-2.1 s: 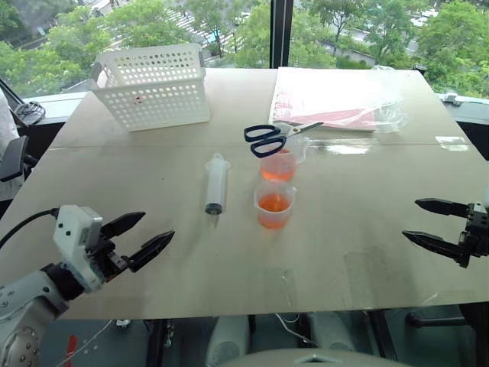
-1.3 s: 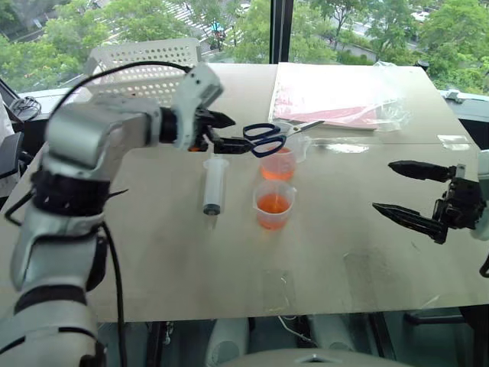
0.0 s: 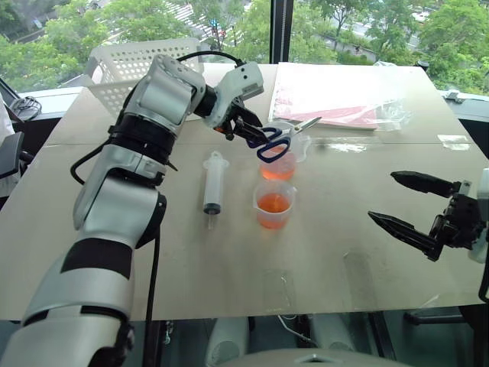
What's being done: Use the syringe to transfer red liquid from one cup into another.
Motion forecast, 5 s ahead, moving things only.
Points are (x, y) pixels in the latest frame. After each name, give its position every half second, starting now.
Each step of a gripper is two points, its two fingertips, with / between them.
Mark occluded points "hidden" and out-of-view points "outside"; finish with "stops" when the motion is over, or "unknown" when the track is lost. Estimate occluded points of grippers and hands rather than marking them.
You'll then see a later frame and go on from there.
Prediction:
blue-handled scissors: (280, 138) (280, 138) (281, 138) (286, 142) (225, 125) (164, 131) (116, 210) (115, 215) hidden hidden hidden
large clear syringe: (215, 186) (215, 186) (215, 186) (215, 186) (215, 186) (215, 186) (215, 186) (215, 186) (213, 186) (222, 139) (260, 76)
left gripper: (263, 126)/(270, 141) (265, 127)/(271, 140) (269, 137)/(275, 147) (274, 141)/(278, 152) (219, 130)/(223, 137) (164, 139)/(168, 144) (124, 203)/(133, 207) (156, 150)/(185, 157) (193, 162)/(215, 168) (220, 128)/(234, 133) (265, 63)/(275, 71)
right gripper: (390, 174)/(368, 213) (390, 175)/(367, 213) (390, 176)/(367, 214) (391, 176)/(368, 215) (380, 172)/(361, 212) (368, 171)/(354, 211) (360, 176)/(351, 216) (360, 177)/(353, 219) (366, 176)/(358, 221) (363, 171)/(351, 217) (369, 128)/(346, 167)

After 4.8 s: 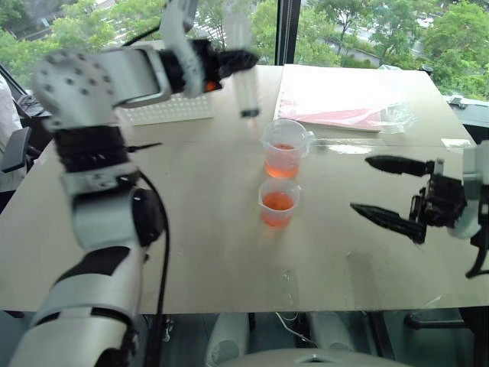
large clear syringe: (244, 67) (283, 89) (288, 109) (291, 120) (292, 121) (293, 119) (293, 117) (293, 114) (277, 84) (260, 55) (268, 131)
left gripper: (251, 54)/(259, 59) (287, 76)/(300, 89) (291, 97)/(303, 111) (292, 107)/(306, 121) (294, 108)/(307, 123) (294, 108)/(308, 122) (293, 108)/(307, 122) (293, 108)/(306, 122) (278, 79)/(293, 90) (263, 54)/(280, 62) (272, 131)/(287, 148)
right gripper: (364, 159)/(350, 204) (375, 82)/(341, 111) (341, 79)/(311, 100) (320, 77)/(296, 94) (305, 79)/(293, 91) (296, 77)/(290, 86) (296, 72)/(290, 80) (295, 67)/(289, 75) (327, 106)/(317, 127) (372, 152)/(357, 189) (388, 153)/(370, 193)

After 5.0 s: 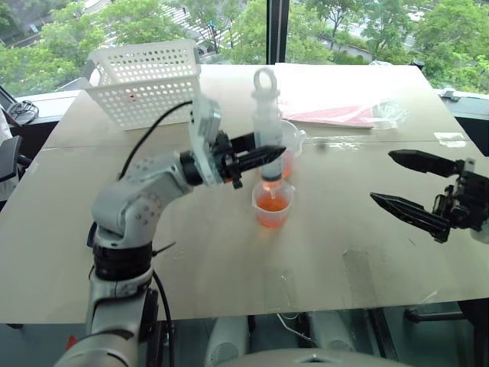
large clear syringe: (268, 131) (281, 165) (283, 173) (283, 174) (282, 180) (280, 147) (278, 114) (285, 115) (290, 120) (316, 144) (355, 182)
left gripper: (272, 131)/(287, 148) (282, 161)/(295, 180) (283, 169)/(296, 188) (283, 170)/(296, 187) (284, 170)/(297, 187) (281, 136)/(299, 153) (279, 102)/(301, 118) (287, 106)/(309, 122) (291, 107)/(317, 136) (267, 138)/(292, 177) (234, 189)/(253, 239)
right gripper: (388, 153)/(370, 193) (330, 103)/(309, 140) (296, 124)/(287, 141) (288, 135)/(286, 142) (284, 144)/(282, 151) (294, 143)/(286, 161) (304, 142)/(291, 171) (293, 134)/(277, 163) (290, 140)/(279, 159) (314, 161)/(305, 173) (352, 192)/(345, 197)

